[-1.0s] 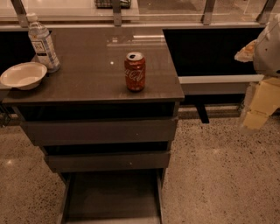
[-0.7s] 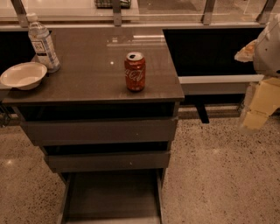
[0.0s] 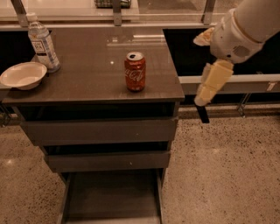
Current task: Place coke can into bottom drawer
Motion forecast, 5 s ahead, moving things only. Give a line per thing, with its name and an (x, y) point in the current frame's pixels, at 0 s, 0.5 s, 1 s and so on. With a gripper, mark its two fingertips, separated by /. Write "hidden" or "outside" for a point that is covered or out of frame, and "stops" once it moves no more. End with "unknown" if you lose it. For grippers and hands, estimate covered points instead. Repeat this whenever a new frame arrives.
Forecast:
red coke can: (135, 72) (135, 72) (135, 72) (135, 72) (135, 72) (131, 73) (120, 75) (110, 83) (109, 104) (112, 113) (113, 138)
robot gripper: (199, 103)/(194, 41) (157, 83)/(158, 32) (140, 77)/(146, 32) (132, 75)/(139, 37) (128, 72)/(133, 49) (125, 68)/(128, 50) (114, 68)/(116, 51) (103, 76)/(105, 59) (101, 99)/(100, 80) (104, 112)/(105, 91) (105, 142)/(106, 119)

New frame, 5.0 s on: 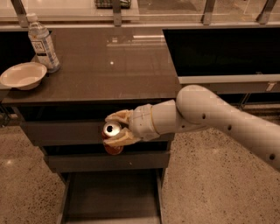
red coke can: (113, 138) (114, 152) (115, 165) (117, 176) (118, 180) (123, 186) (139, 195) (141, 201) (142, 204) (135, 205) (127, 206)
robot gripper: (105, 142)/(106, 119) (107, 156)/(108, 135) (109, 171)/(110, 150) (111, 182)/(111, 162) (112, 186)/(112, 166) (119, 192)/(118, 172) (135, 200)/(133, 183) (139, 207)/(136, 189) (140, 210)/(136, 192) (133, 210)/(130, 194) (125, 211)/(123, 195)

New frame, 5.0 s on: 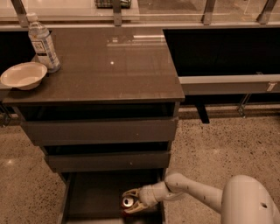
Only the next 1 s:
robot gripper: (125, 211)/(123, 195) (124, 214)/(121, 197) (122, 217)/(120, 199)

